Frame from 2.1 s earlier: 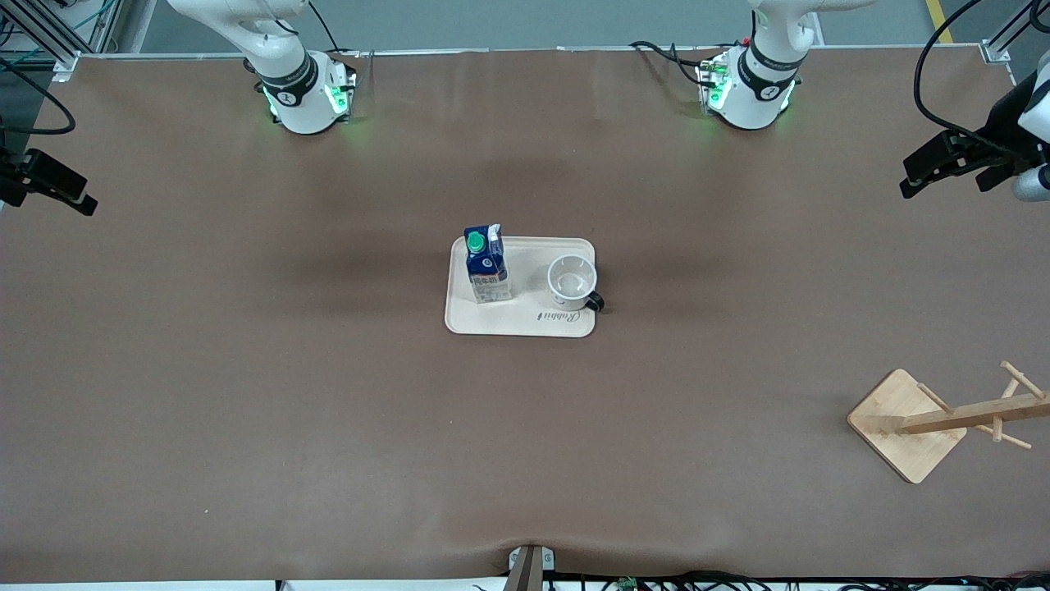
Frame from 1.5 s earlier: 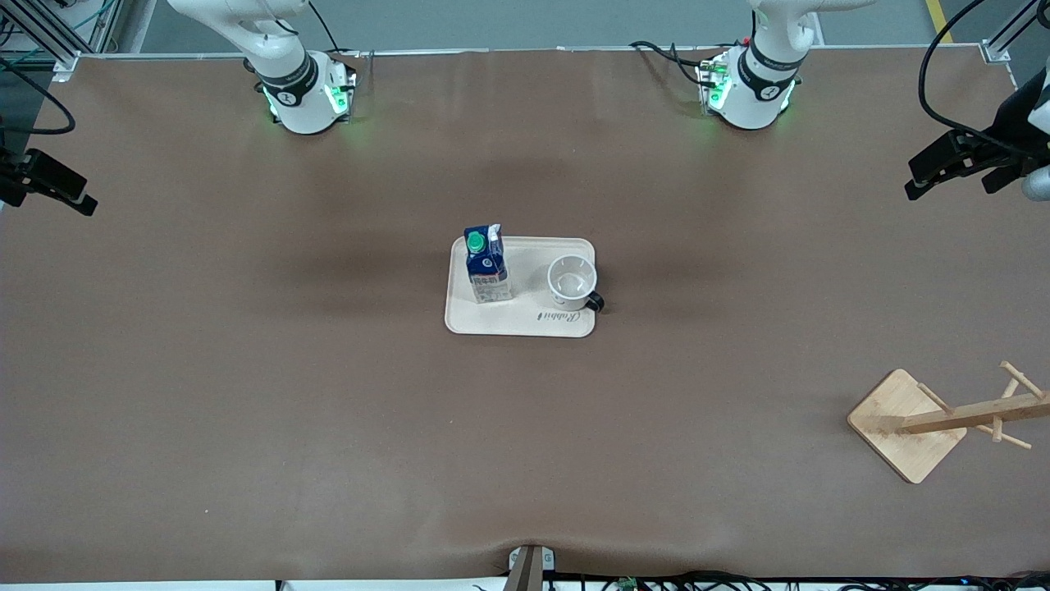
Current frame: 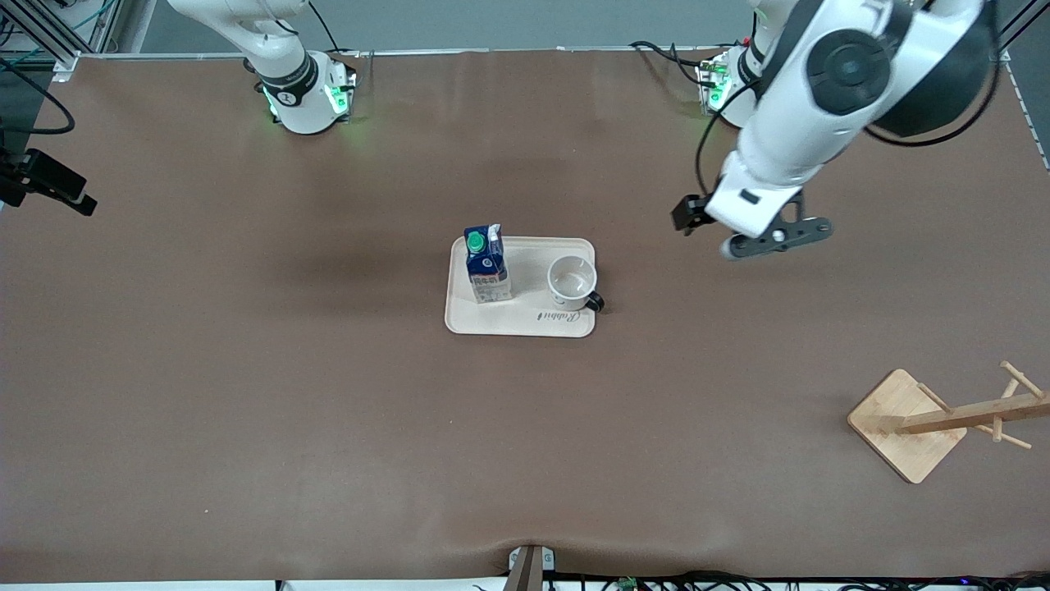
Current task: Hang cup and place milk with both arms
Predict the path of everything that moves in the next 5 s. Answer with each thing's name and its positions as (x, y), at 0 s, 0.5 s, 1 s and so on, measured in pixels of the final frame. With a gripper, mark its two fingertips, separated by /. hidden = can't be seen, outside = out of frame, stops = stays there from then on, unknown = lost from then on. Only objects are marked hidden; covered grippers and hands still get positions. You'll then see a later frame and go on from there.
white smiley cup: (573, 282) (573, 282) (573, 282) (573, 282) (569, 283) (558, 286) (586, 292) (654, 285) (727, 277) (805, 274) (883, 272)
robot's left gripper: (690, 229)/(746, 217) (611, 243)/(659, 227) (565, 259)/(605, 239) (561, 279)/(593, 253) (565, 272)/(581, 258) (572, 274)/(574, 272) (602, 277)/(604, 275) (659, 277)/(661, 276) (751, 267)/(754, 266) (838, 267)/(842, 266) (920, 269)/(923, 269)
robot's right gripper: (34, 204)/(98, 211) (39, 210)/(103, 217) (40, 211)/(103, 218) (40, 211)/(103, 218) (68, 226)/(130, 231) (95, 239)/(155, 242) (153, 260)/(211, 260) (210, 257)/(261, 251) (330, 261)/(384, 245) (427, 265)/(478, 253) (439, 262)/(488, 250)

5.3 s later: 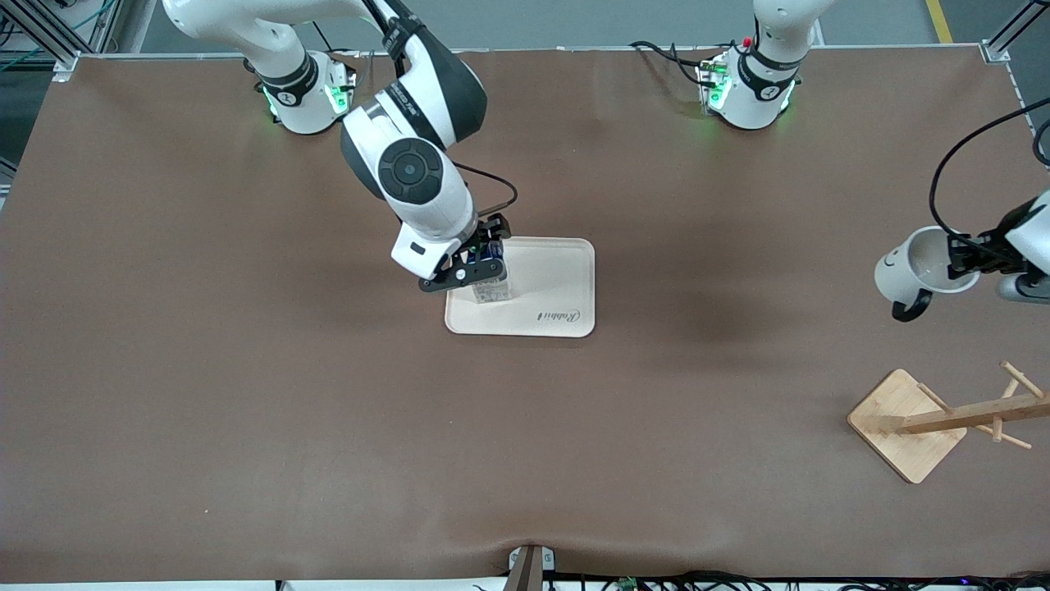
white smiley cup: (924, 271) (963, 297) (986, 314) (1003, 333) (1011, 345) (1005, 357) (989, 371) (983, 387) (985, 381) stops
blue and white milk carton: (487, 264) (487, 264) (487, 264) (487, 264) (483, 264) (449, 274) (393, 291) (248, 306) (197, 316) (191, 298) (208, 289)
robot's left gripper: (954, 274)/(957, 274) (993, 302)/(997, 302) (1020, 321)/(1024, 321) (1040, 340)/(1044, 340) outside (1045, 356)/outside (1002, 347)/outside (951, 308)/(1016, 302) (939, 289)/(1004, 279) (944, 275)/(1012, 265) (928, 228)/(1004, 216)
robot's right gripper: (448, 254)/(496, 241) (452, 254)/(499, 242) (456, 253)/(503, 241) (465, 250)/(511, 238) (463, 258)/(491, 250) (450, 247)/(477, 243) (362, 266)/(391, 270) (207, 295)/(236, 299) (161, 308)/(187, 310) (159, 290)/(185, 291) (191, 275)/(215, 276)

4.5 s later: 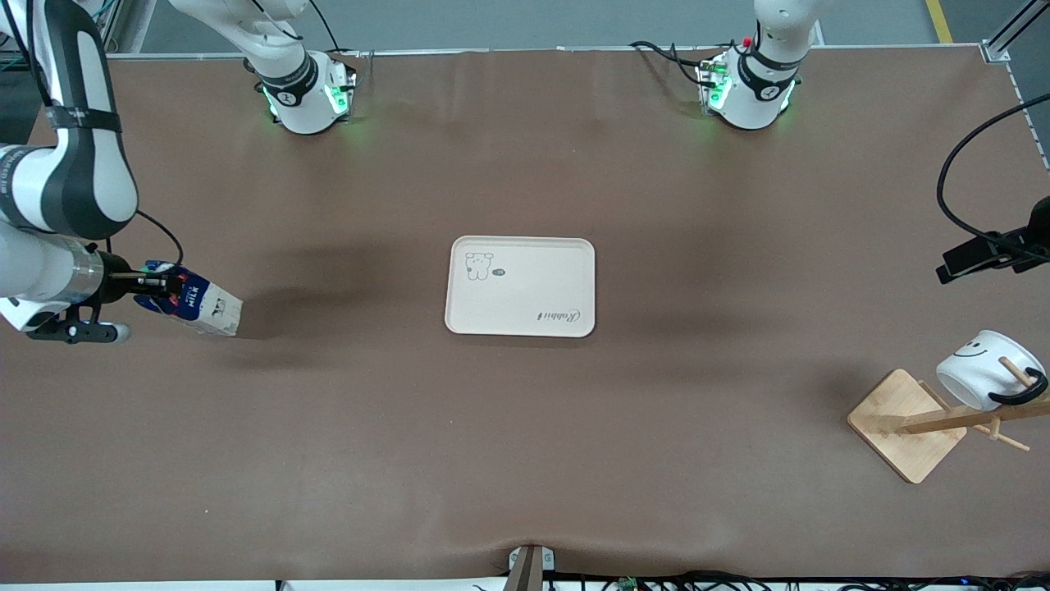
blue and white milk carton: (190, 299) (207, 289) (221, 281) stops
robot's left gripper: (944, 276)/(1011, 266) (929, 229)/(1004, 218) (929, 193)/(1006, 187) (909, 167)/(983, 166) (900, 170)/(975, 169) stops
robot's right gripper: (159, 291)/(185, 292) (190, 276)/(214, 276) (190, 271)/(220, 271) (173, 266)/(220, 267) (151, 265)/(201, 264) (114, 281)/(174, 277) (93, 279)/(158, 274) (70, 275)/(139, 270) (60, 253)/(123, 248) (78, 219)/(142, 213) (79, 220)/(143, 214)

